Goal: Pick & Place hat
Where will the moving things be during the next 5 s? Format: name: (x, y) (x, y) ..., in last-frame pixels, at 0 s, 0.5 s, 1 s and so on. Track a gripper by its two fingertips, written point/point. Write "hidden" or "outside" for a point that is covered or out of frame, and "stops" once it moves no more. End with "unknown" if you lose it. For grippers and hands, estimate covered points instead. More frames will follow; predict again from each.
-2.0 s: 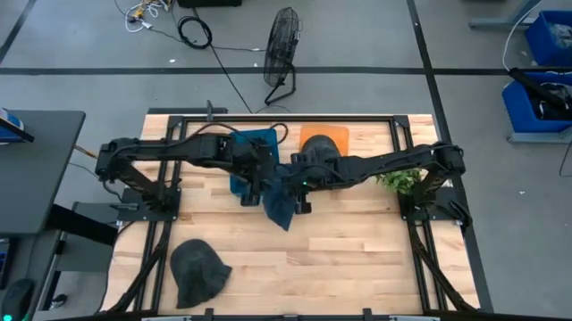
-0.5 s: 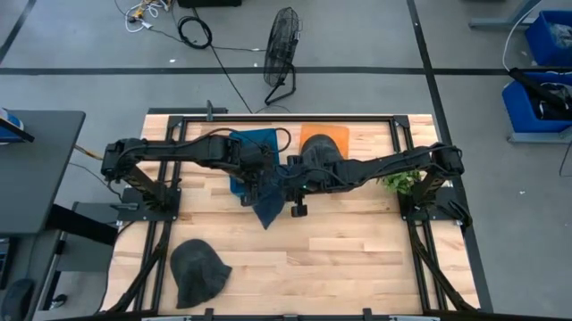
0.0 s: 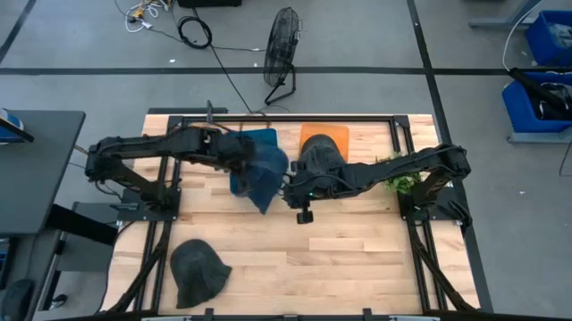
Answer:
blue bucket hat: (265, 178) (252, 144) (255, 150) (256, 154) (265, 161) stops
robot's left gripper: (251, 166)/(251, 166) (231, 128)/(232, 128) (241, 137)/(241, 138) (246, 145)/(246, 146) (244, 153)/(247, 155) (244, 158)/(249, 163) (231, 152)/(233, 158) (209, 201)/(212, 207) (184, 245)/(188, 251) (187, 265)/(193, 272) (176, 278)/(184, 283)
robot's right gripper: (282, 199)/(282, 190) (293, 199)/(293, 191) (299, 200)/(299, 192) (309, 200)/(308, 193) (309, 200)/(308, 193) (307, 200)/(307, 192) (305, 200)/(305, 192) (300, 200)/(301, 192) stops

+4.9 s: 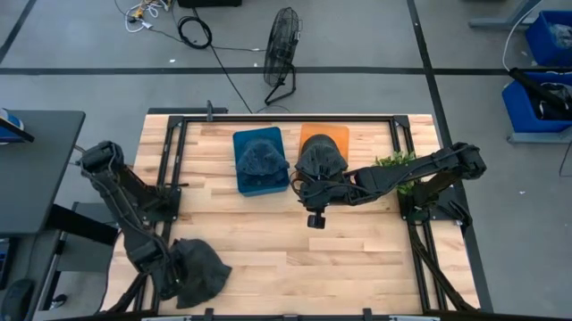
black bucket hat: (198, 273) (198, 273) (214, 248) (239, 210) (254, 194) (267, 185) (276, 181) (276, 182) (275, 181) (277, 180) (289, 175)
robot's left gripper: (177, 277)/(185, 283) (178, 278)/(184, 283) (193, 261)/(193, 261) (218, 213)/(218, 213) (254, 192)/(255, 192) (263, 183)/(263, 183) (262, 183)/(262, 184) (266, 184)/(266, 185) (266, 185)/(266, 185) (266, 185)/(266, 186) (263, 176)/(266, 183)
robot's right gripper: (299, 201)/(299, 194) (298, 201)/(299, 194) (294, 201)/(295, 193) (283, 200)/(283, 192) (278, 205)/(278, 196) (278, 194)/(281, 179) (280, 198)/(279, 183) (281, 190)/(282, 175) (284, 180)/(284, 176) (285, 182)/(285, 182) (301, 166)/(301, 166)

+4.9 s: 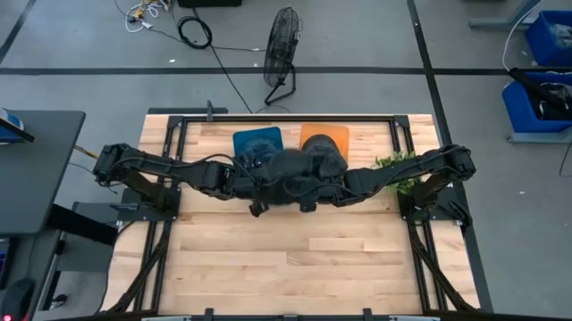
black bucket hat: (286, 177) (302, 166) (317, 155) stops
robot's left gripper: (264, 178)/(267, 184) (254, 172)/(256, 180) (252, 172)/(254, 179) (251, 172)/(253, 180) (251, 172)/(253, 180) (251, 172)/(253, 180) (242, 155)/(246, 162) (194, 138)/(199, 144) (216, 154)/(219, 160) (202, 149)/(205, 155) (214, 165)/(216, 172)
robot's right gripper: (294, 174)/(294, 174) (325, 144)/(325, 143) (326, 137)/(326, 137) (330, 137)/(330, 137) (331, 143)/(331, 143) (331, 145)/(332, 138) (338, 145)/(338, 136) (357, 155)/(358, 146) (358, 159)/(359, 150) (369, 170)/(369, 161) (363, 175)/(364, 166)

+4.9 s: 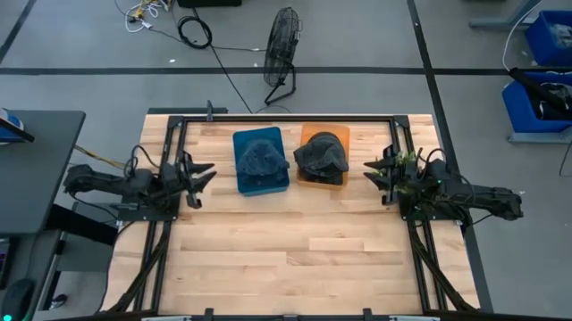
robot's left gripper: (214, 164)/(216, 171) (219, 170)/(220, 177) (223, 178)/(225, 185) stops
robot's right gripper: (365, 173)/(365, 164) (357, 180)/(357, 172) stops

